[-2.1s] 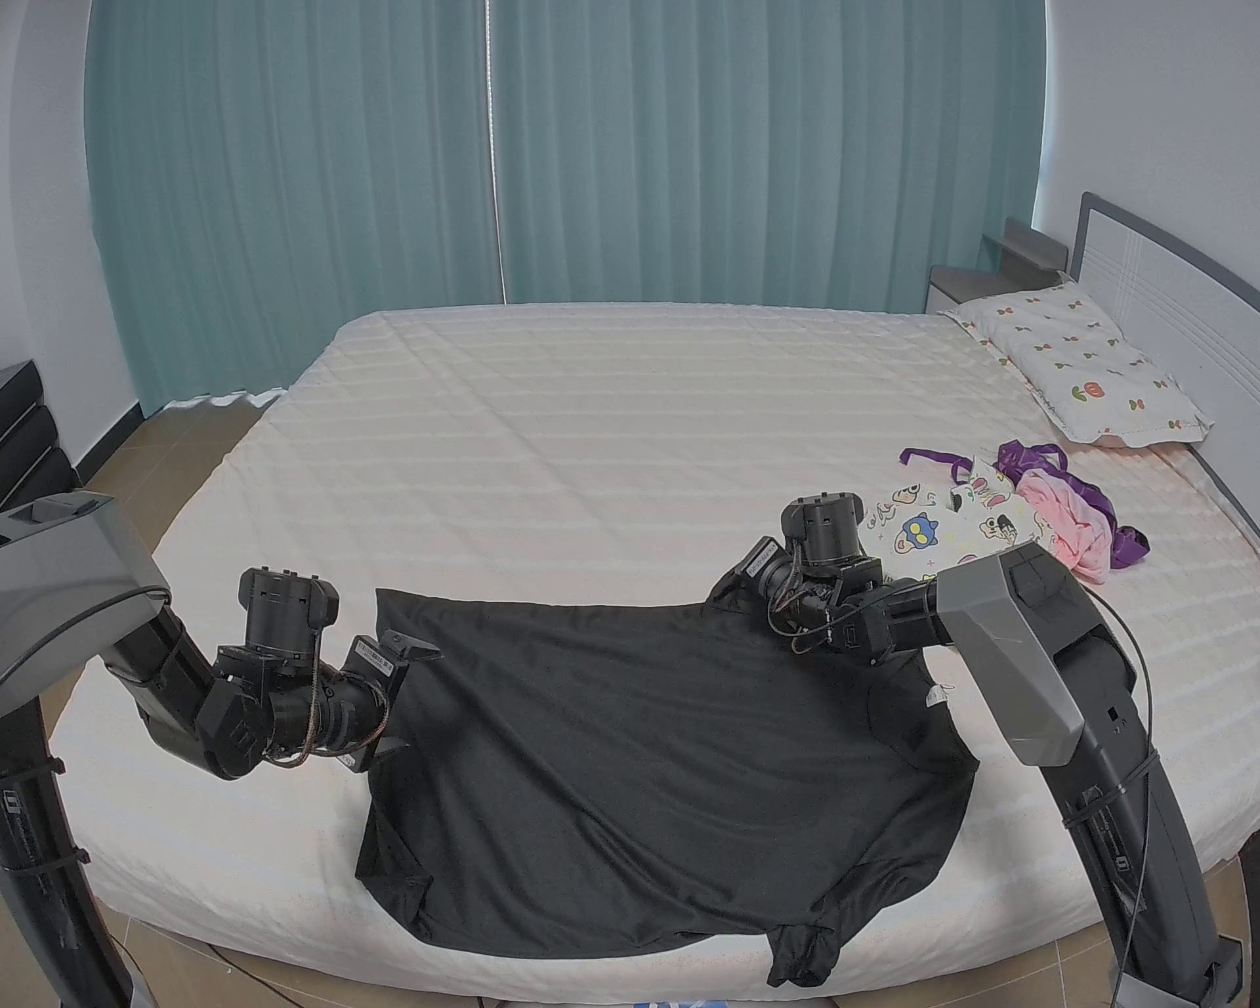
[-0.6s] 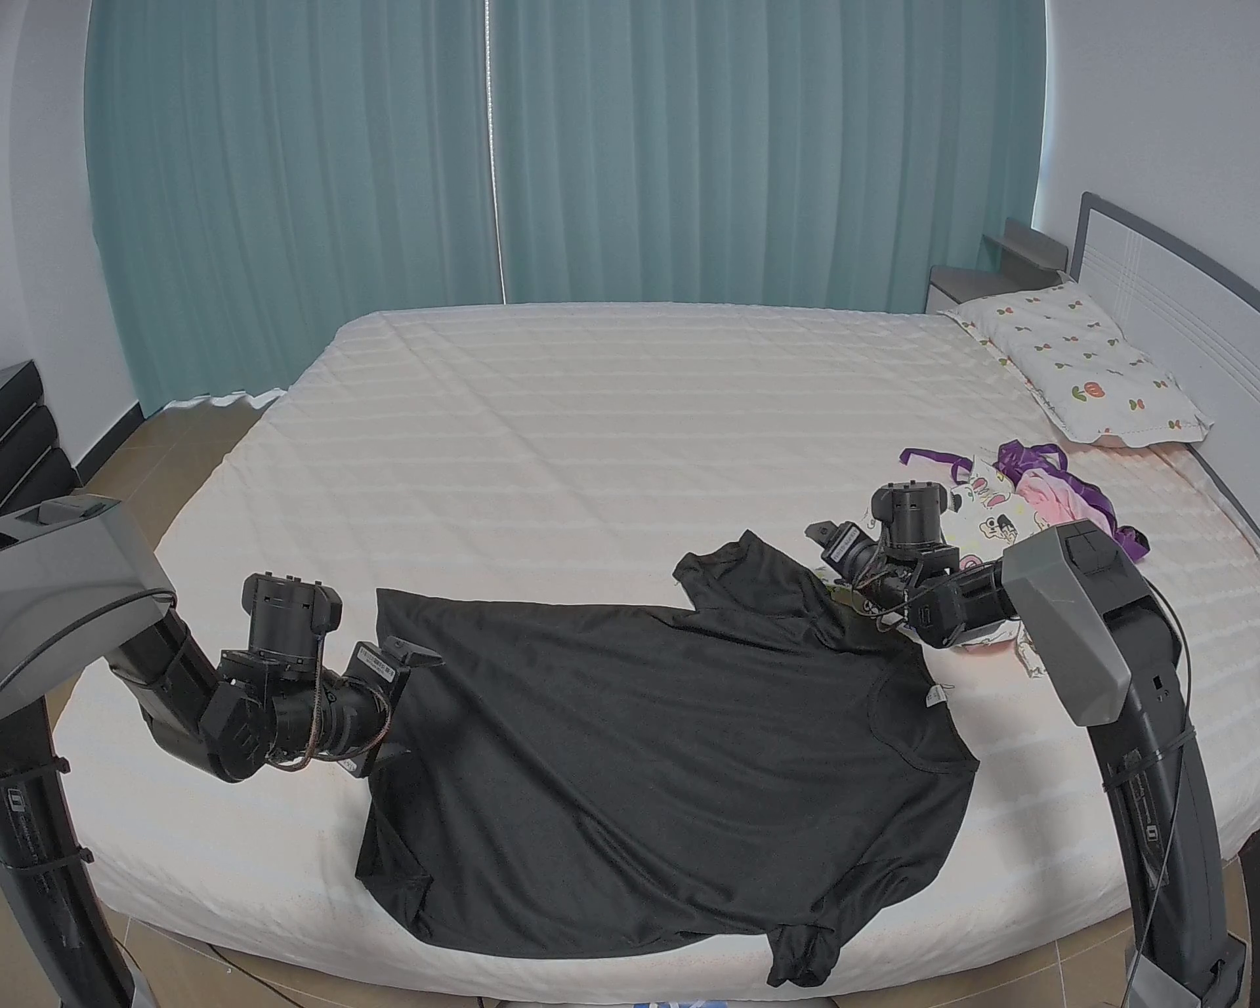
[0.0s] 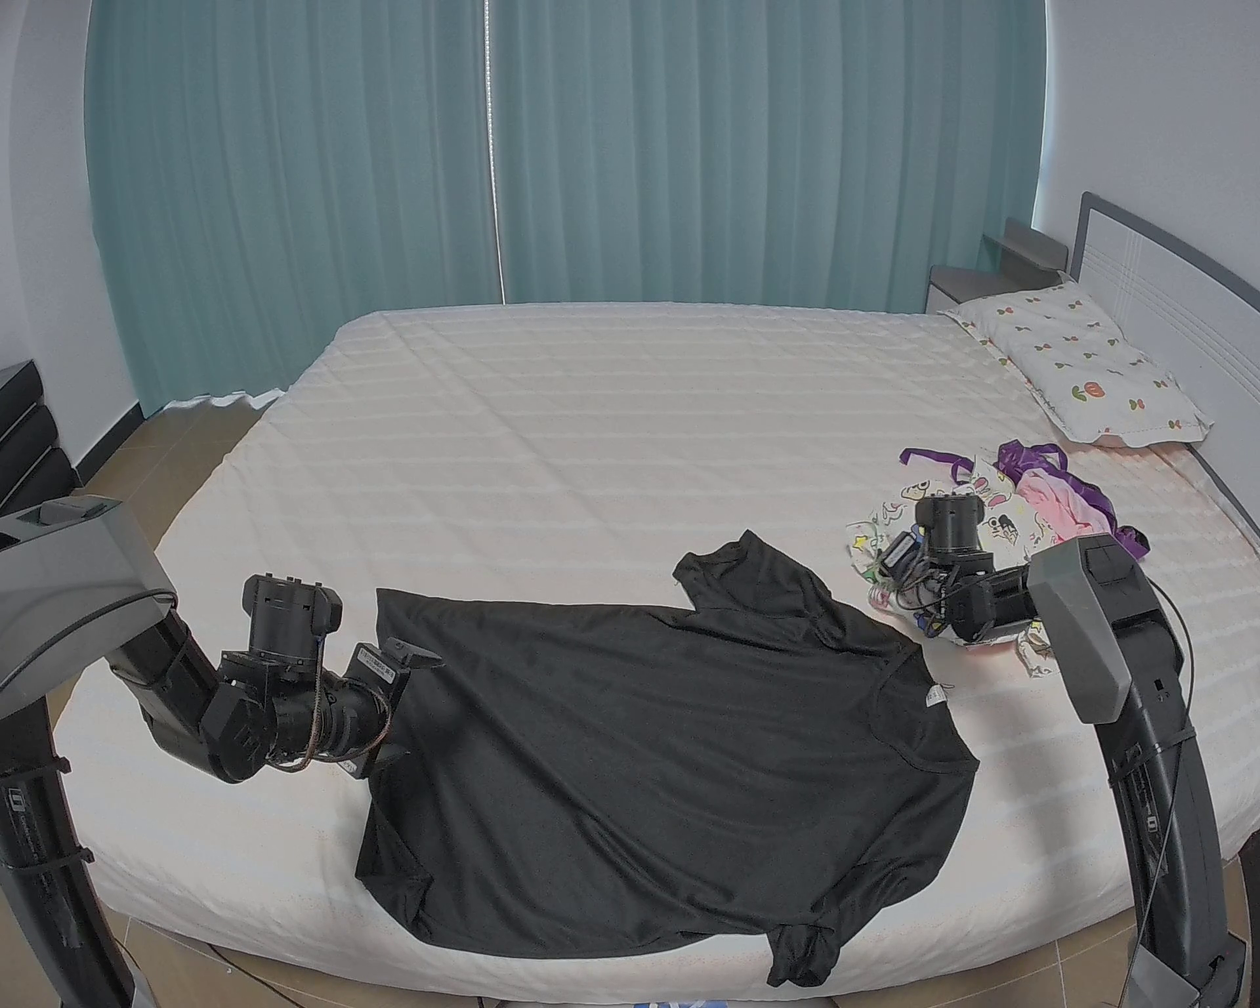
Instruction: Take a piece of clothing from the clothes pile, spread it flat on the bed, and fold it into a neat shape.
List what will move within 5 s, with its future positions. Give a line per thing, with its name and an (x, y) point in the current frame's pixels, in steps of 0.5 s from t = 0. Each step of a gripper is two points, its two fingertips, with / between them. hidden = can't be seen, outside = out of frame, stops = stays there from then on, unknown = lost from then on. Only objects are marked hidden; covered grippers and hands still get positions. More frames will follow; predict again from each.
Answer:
black T-shirt: (669, 764) (669, 764) (669, 764) (669, 764) (670, 762) (671, 760) (672, 758) (674, 757) (677, 756) (673, 723) (669, 695)
white cartoon-print garment: (953, 553) (988, 545) (987, 548) (985, 550) (983, 552) (982, 553) (980, 553) (979, 553) (979, 553) (964, 533) (955, 517)
robot's left gripper: (404, 746)/(439, 662) (404, 745)/(439, 661) (404, 745)/(440, 661) (404, 745)/(440, 662) (405, 749)/(441, 666) (406, 750)/(442, 667) (405, 753)/(442, 670) (405, 752)/(442, 669) (404, 741)/(438, 657) (409, 753)/(447, 667) (393, 781)/(440, 703)
robot's right gripper: (920, 554)/(922, 557) (973, 506)/(988, 524) (899, 486)/(953, 527) (809, 513)/(876, 538) (785, 555)/(852, 567) (831, 570)/(835, 571) (867, 550)/(870, 551) (862, 541)/(892, 559) (849, 551)/(906, 586) (878, 633)/(940, 677) (891, 677)/(940, 735)

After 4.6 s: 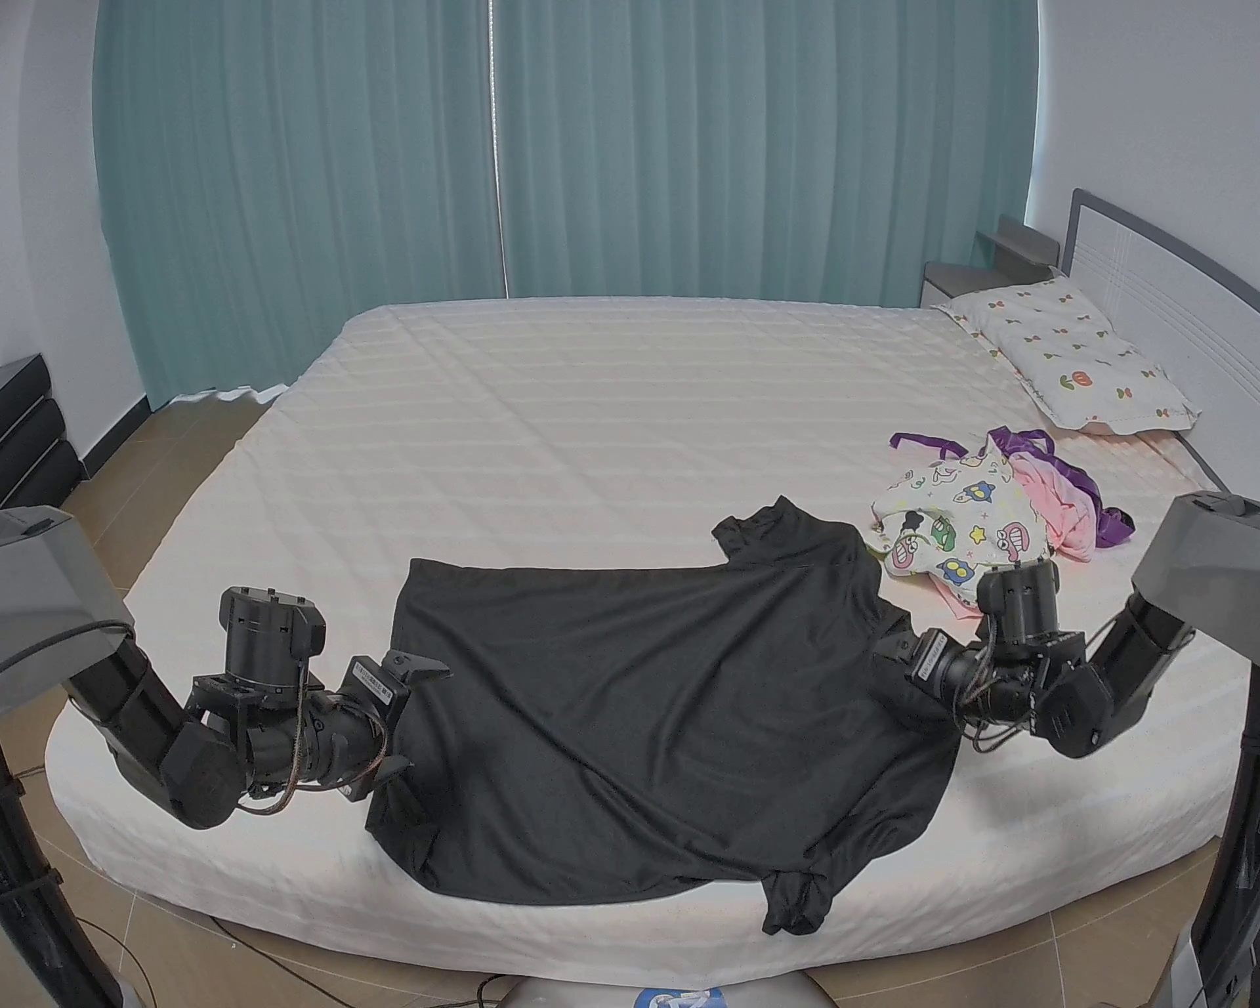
black T-shirt: (671, 715) (668, 690) (667, 685) (667, 685) (665, 685) (664, 685) (664, 681) (665, 675) (662, 661) (654, 643) (648, 639)
robot's left gripper: (407, 765)/(447, 679) (396, 766)/(442, 689) (451, 776)/(501, 703) (407, 813)/(468, 753) (346, 846)/(414, 797) (355, 851)/(420, 802) (366, 785)/(370, 782) (360, 778)/(363, 774) (343, 736)/(346, 732) (321, 710)/(323, 706) (313, 707)/(315, 703)
robot's right gripper: (885, 653)/(946, 699) (891, 670)/(938, 729) (884, 703)/(933, 758) (889, 707)/(937, 762) (893, 709)/(941, 764) (893, 720)/(943, 772) (890, 738)/(944, 782) (901, 744)/(912, 754) (903, 666)/(906, 669) (868, 624)/(879, 633) (844, 630)/(896, 673)

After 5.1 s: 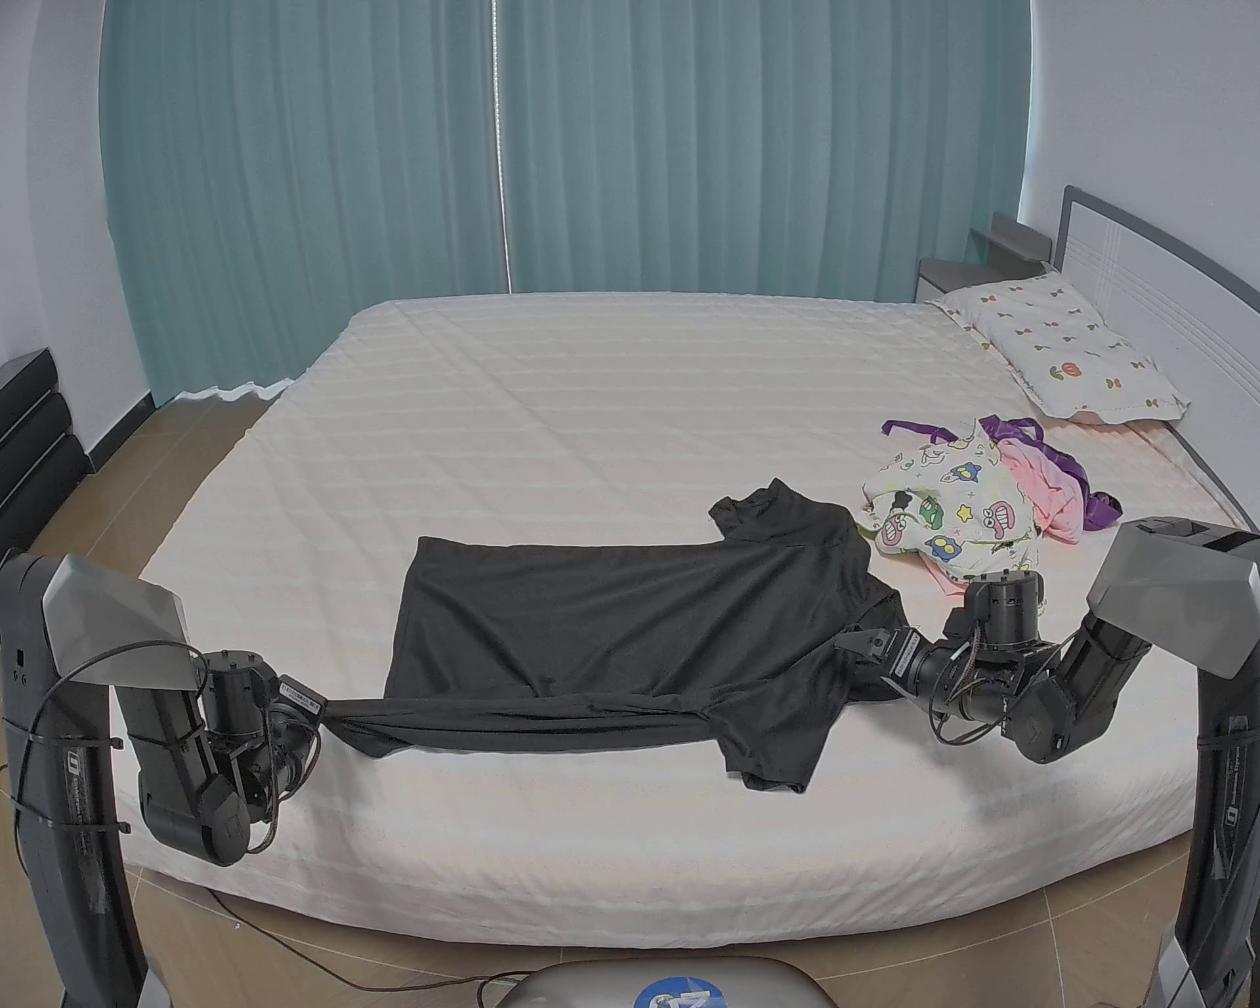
black T-shirt: (648, 638) (648, 638) (650, 638) (660, 652) (671, 665) (676, 678) (674, 688) (672, 692) stops
robot's left gripper: (312, 707)/(314, 702) (312, 707)/(314, 703) (314, 711)/(316, 707) (328, 742)/(330, 738) (348, 764)/(351, 761) (359, 809)/(363, 806) (369, 830)/(373, 828) (365, 838)/(369, 835) (354, 845)/(359, 843) (346, 862)/(350, 860) (352, 838)/(356, 835)
robot's right gripper: (843, 639)/(895, 681) (819, 669)/(849, 686) (866, 684)/(869, 685) (941, 702)/(943, 705) (1005, 747)/(1008, 749) (1007, 753)/(1010, 755) (952, 765)/(1002, 784) (924, 711)/(979, 743) (939, 724)/(949, 731) (968, 723)/(971, 725) (943, 689)/(993, 725)

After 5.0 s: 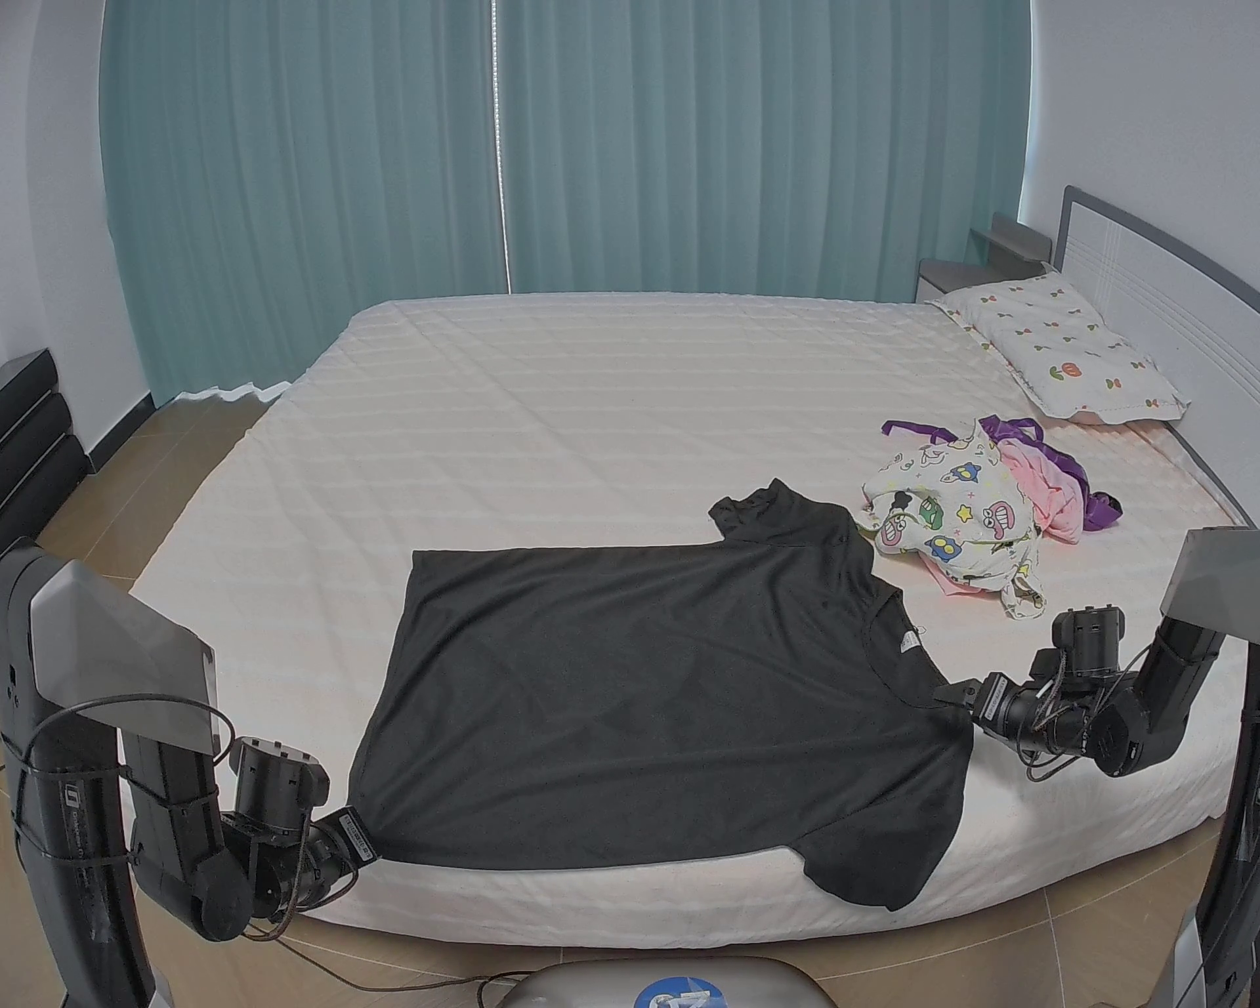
black T-shirt: (669, 697) (671, 693) (675, 683) (672, 665) (671, 661) (671, 661) (672, 662) (676, 669) (685, 689) (679, 699) (679, 699)
robot's left gripper: (352, 838)/(356, 835) (356, 784)/(360, 781) (359, 735)/(362, 732) (355, 696)/(358, 692) (358, 710)/(361, 706) (358, 717)/(360, 713) (358, 717)/(361, 713) (349, 717)/(352, 714) (314, 756)/(319, 754) (310, 791)/(314, 789) (320, 813)/(325, 811)
robot's right gripper: (943, 689)/(993, 725) (917, 734)/(971, 761) (939, 698)/(942, 700) (897, 634)/(904, 638) (898, 660)/(952, 693) (878, 766)/(939, 791) (891, 799)/(907, 803) (937, 824)/(940, 825) (966, 873)/(970, 874) (976, 895)/(980, 895) (998, 881)/(1002, 881)

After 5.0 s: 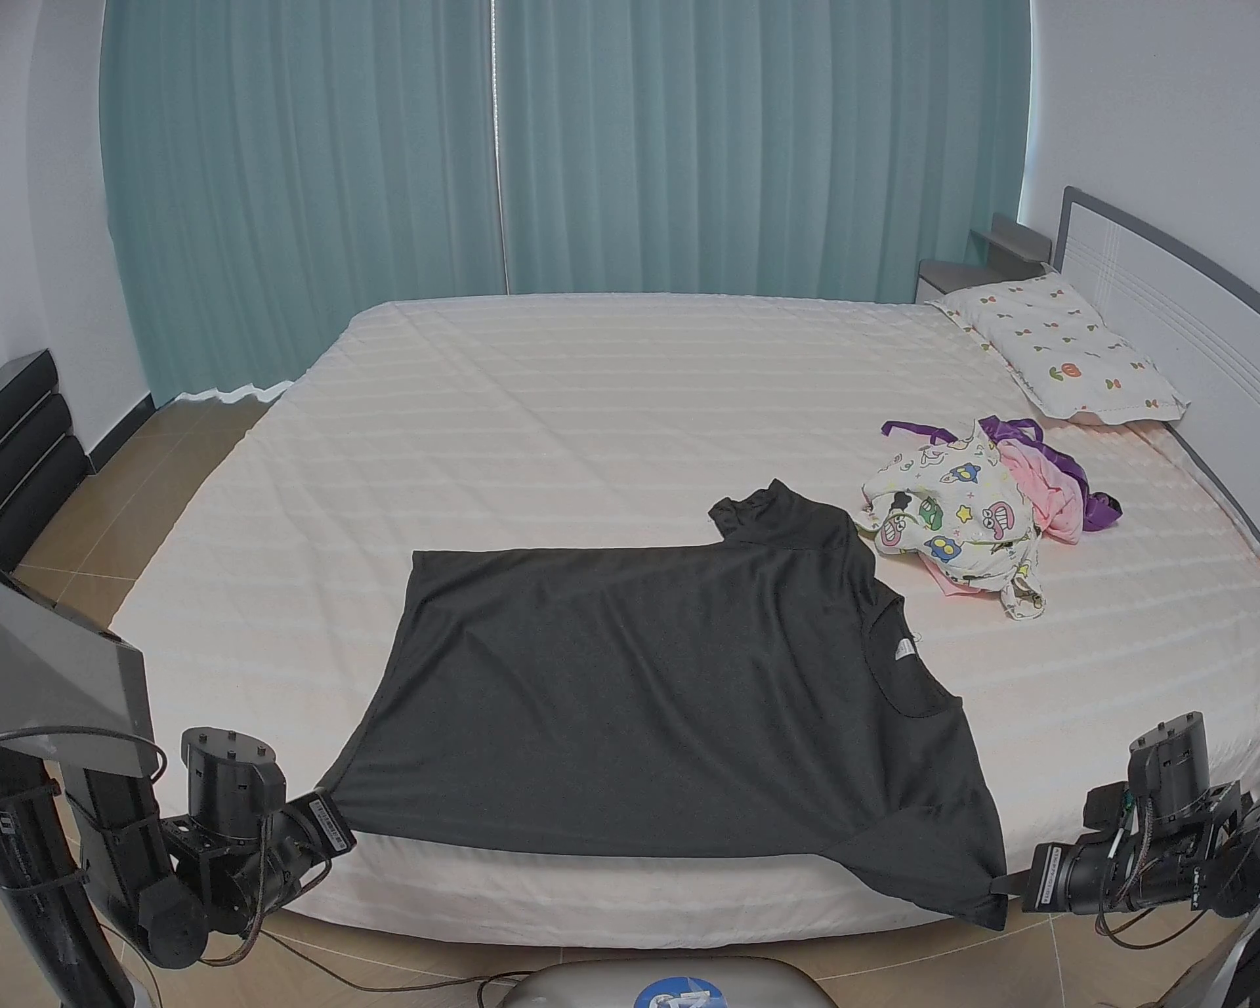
black T-shirt: (679, 699) (676, 712) (675, 719) (680, 697) (677, 675) (677, 680) (676, 680) (677, 672) stops
robot's left gripper: (320, 813)/(325, 811) (316, 849)/(321, 847) (316, 861)/(321, 860) (329, 753)/(334, 751) (310, 728)/(315, 725) (318, 726)/(322, 723) (343, 676)/(348, 673) (359, 670)/(363, 667) (340, 683)/(344, 680) (323, 695)/(327, 692) (340, 671)/(344, 669)
robot's right gripper: (998, 881)/(1002, 881) (1012, 880)/(1015, 881) (1023, 868)/(1026, 868) (1018, 763)/(1021, 764) (1009, 707)/(1013, 708) (1005, 707)/(1009, 708) (960, 664)/(964, 666) (949, 628)/(953, 630) (984, 621)/(987, 623) (1001, 633)/(1004, 635) (982, 625)/(985, 627)

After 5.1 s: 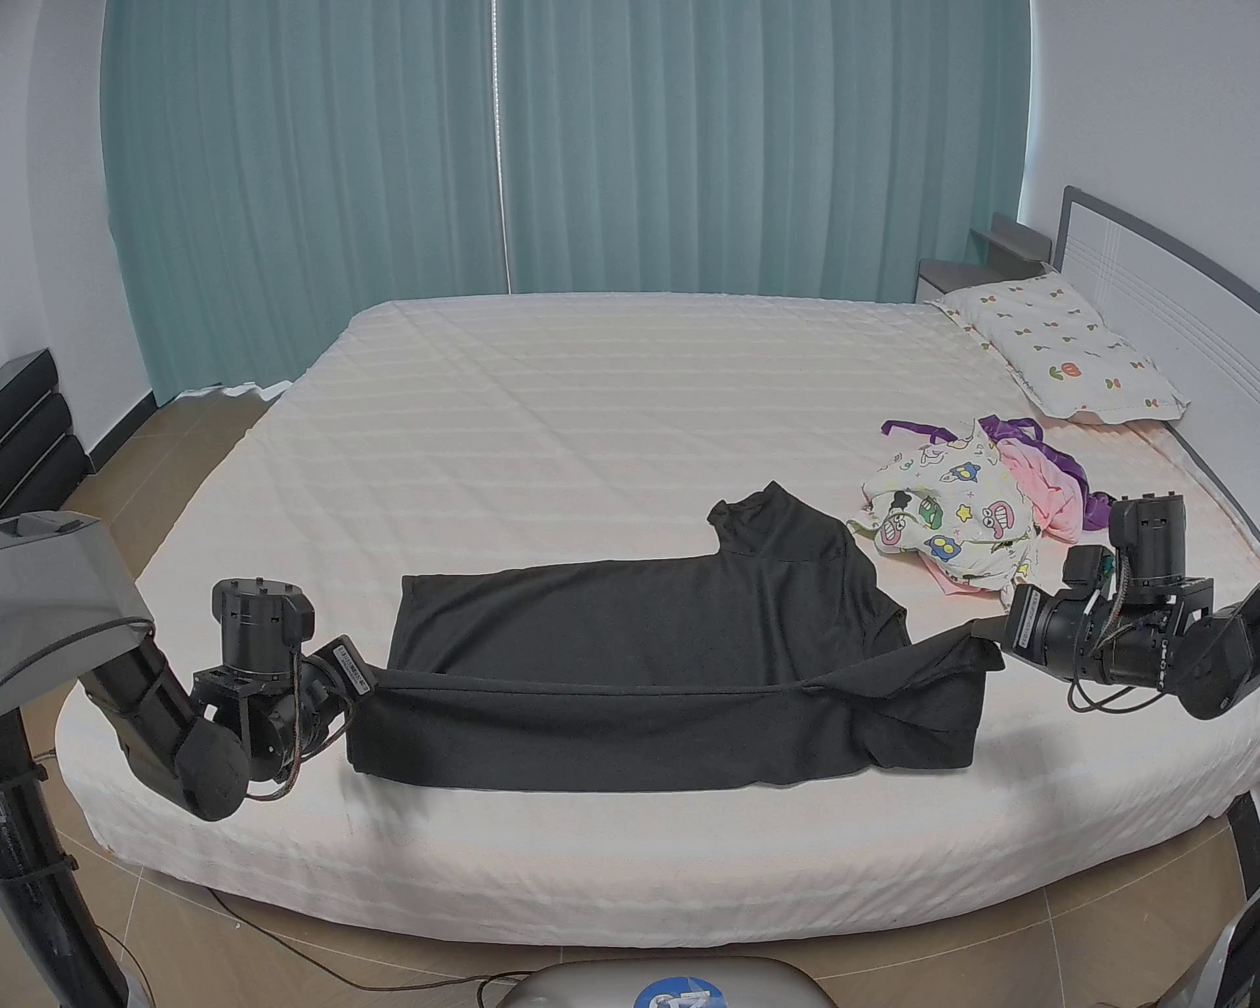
black T-shirt: (677, 669) (677, 669) (677, 669) (674, 669) (672, 669) (671, 669) (671, 688) (671, 707) (671, 719) (671, 703) (671, 687)
white cartoon-print garment: (953, 512) (953, 512) (953, 512) (953, 512) (953, 512) (953, 512) (959, 522) (966, 533) (969, 540) (964, 530) (958, 521)
robot's left gripper: (345, 667)/(350, 664) (364, 667)/(368, 665) (375, 667)/(379, 665) (385, 668)/(390, 666) (347, 679)/(414, 638) (310, 667)/(372, 610) (334, 692)/(389, 627) (363, 722)/(417, 656) (372, 738)/(426, 673) stops
robot's right gripper: (976, 622)/(979, 624) (953, 619)/(957, 621) (934, 624)/(938, 626) (912, 626)/(916, 628) (880, 618)/(936, 662) (894, 595)/(935, 666) (879, 640)/(924, 709) (866, 692)/(922, 753) (857, 698)/(910, 761) (854, 705)/(908, 767) (862, 664)/(909, 730)

